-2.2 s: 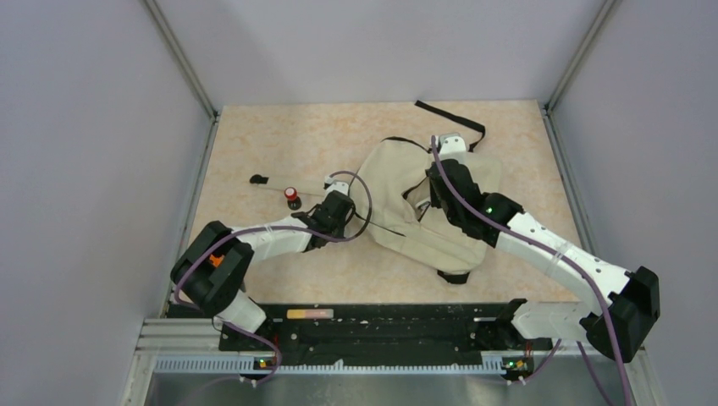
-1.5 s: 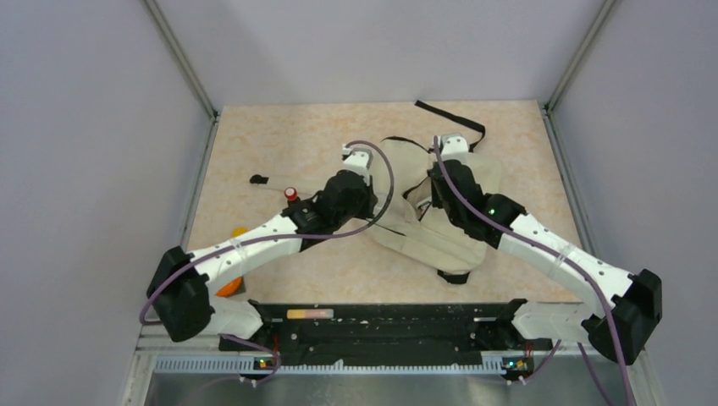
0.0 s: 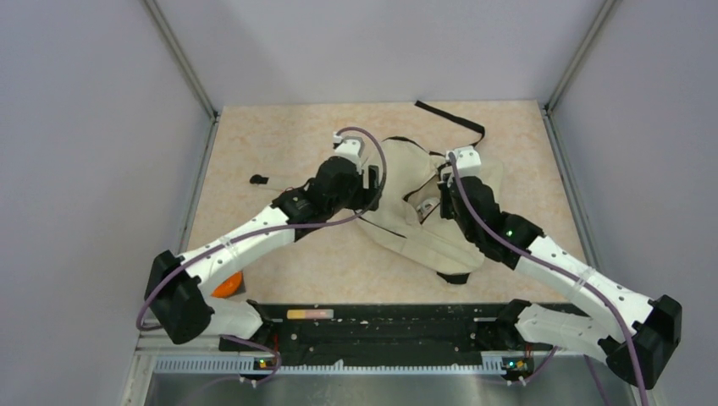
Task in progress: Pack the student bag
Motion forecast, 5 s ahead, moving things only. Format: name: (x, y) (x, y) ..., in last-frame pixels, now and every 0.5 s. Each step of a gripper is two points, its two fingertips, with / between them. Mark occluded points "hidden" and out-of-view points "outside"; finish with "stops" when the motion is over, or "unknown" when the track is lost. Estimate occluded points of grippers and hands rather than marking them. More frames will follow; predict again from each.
small dark bottle with red cap: hidden (293, 199) (293, 199) (292, 199) (335, 188) (404, 197) hidden hidden hidden hidden hidden
robot's left gripper: (352, 189)/(379, 193) (273, 194)/(301, 188) (276, 200)/(301, 193) (286, 197)/(296, 195) (316, 181)/(327, 181) (402, 192)/(410, 194) (439, 202)/(446, 204) (428, 195)/(445, 204) (363, 180)/(391, 188) (240, 228)/(268, 214) (222, 232)/(249, 216)

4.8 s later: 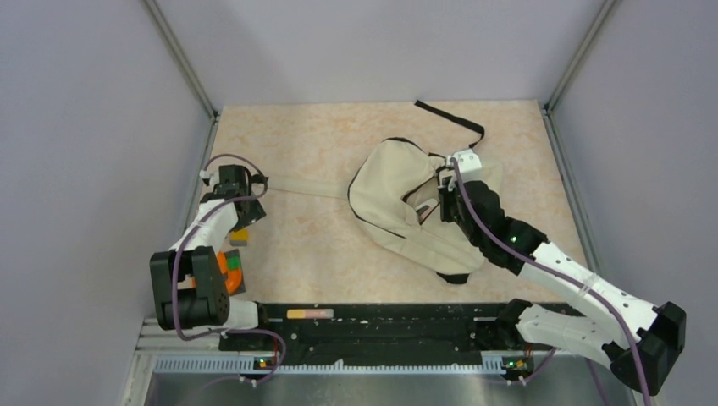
yellow and grey eraser: (239, 237) (239, 237) (254, 231) (288, 218) (401, 202) (440, 203) (437, 211) (434, 217) (431, 220) stops
robot's left gripper: (226, 236)/(253, 221) (228, 237)/(253, 222) (236, 237)/(251, 228) (269, 219)/(282, 216) (401, 186)/(414, 186) (439, 186)/(451, 187) (436, 201)/(447, 202) (432, 205)/(446, 207) (425, 199)/(445, 204) (368, 189)/(391, 191) (265, 197)/(294, 190)
robot's right gripper: (440, 192)/(441, 192) (441, 193)/(441, 193) (442, 194)/(443, 194) (444, 196)/(444, 196) (446, 195)/(446, 195) (448, 193)/(449, 193) (447, 182)/(447, 182) (447, 183)/(449, 183) (442, 194)/(459, 191) (404, 222)/(419, 210) (336, 307)/(339, 293)

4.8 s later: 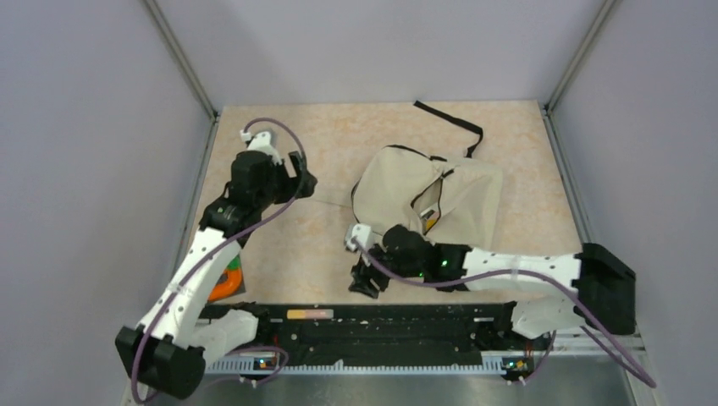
orange and pink highlighter: (310, 314) (310, 314) (309, 314) (307, 313) (308, 313) (309, 314) (310, 314) (309, 314) (311, 308) (339, 264) (358, 238)
robot's left gripper: (288, 185)/(315, 180) (258, 205)/(288, 198) (257, 205)/(287, 199) (255, 205)/(285, 199) (254, 205)/(284, 199) (255, 205)/(285, 198) (255, 205)/(285, 198) (255, 205)/(285, 198) (254, 205)/(284, 198) (256, 196)/(286, 193) (313, 203)/(331, 214)
robot's right gripper: (349, 286)/(354, 270) (319, 312)/(320, 304) (309, 312)/(310, 308) (307, 314)/(308, 309) (308, 315)/(309, 310) (315, 312)/(315, 308) (314, 317)/(314, 310) (316, 313)/(316, 307) (312, 314)/(312, 312) (313, 281)/(313, 280) (373, 243)/(374, 242)

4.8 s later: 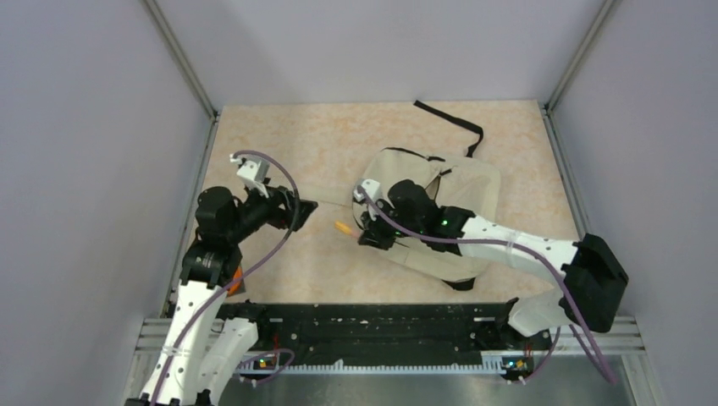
orange and pink highlighter: (357, 234) (360, 244) (364, 254) (367, 237) (370, 216) (387, 204) (410, 201) hidden hidden (430, 216) hidden
robot's left gripper: (293, 193)/(316, 202) (347, 238)/(356, 250) (356, 245)/(358, 254) (358, 252)/(359, 254) (362, 217)/(365, 218) (380, 202)/(383, 202) (408, 198)/(412, 198) (438, 210)/(442, 210) (410, 191)/(433, 196) (421, 192)/(445, 198) (430, 204)/(430, 204)
robot's right gripper: (359, 239)/(360, 238) (372, 257)/(372, 255) (371, 261)/(371, 259) (370, 263)/(371, 254) (404, 209)/(424, 198) (428, 203)/(445, 197) (446, 195)/(447, 195) (447, 195)/(448, 194) (442, 186)/(465, 183) (456, 163)/(477, 166) (441, 167)/(454, 172)

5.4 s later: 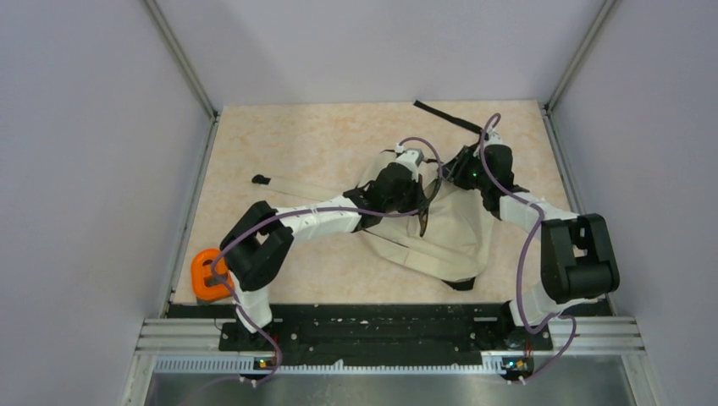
robot's left gripper: (427, 203)/(427, 203) (427, 203)/(427, 203) (414, 188)/(433, 192) (419, 172)/(440, 177) (431, 180)/(432, 180) (430, 181)/(430, 181) (419, 176)/(427, 177) (424, 164)/(437, 165) (428, 176)/(436, 178) (435, 176)/(435, 176) (434, 174)/(434, 174)
robot's right gripper: (438, 170)/(446, 173) (439, 172)/(439, 172) (446, 169)/(451, 171) (443, 172)/(452, 177) (442, 169)/(449, 174) (439, 166)/(444, 170) (438, 168)/(439, 168) (433, 186)/(433, 186) (427, 188)/(427, 188) (421, 207)/(421, 207) (416, 238)/(416, 238)

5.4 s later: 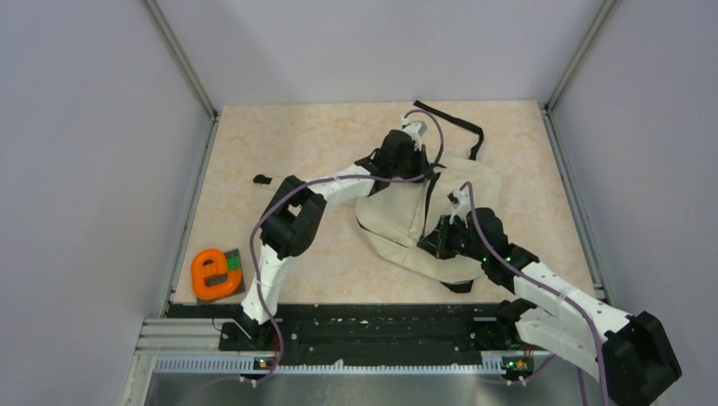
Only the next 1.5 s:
robot's left gripper: (433, 174)/(433, 174) (381, 167)/(406, 169) (256, 168)/(287, 158) (225, 199)/(260, 189)
robot's right gripper: (418, 244)/(418, 244) (417, 210)/(444, 204) (476, 174)/(508, 179) (512, 164)/(550, 172)

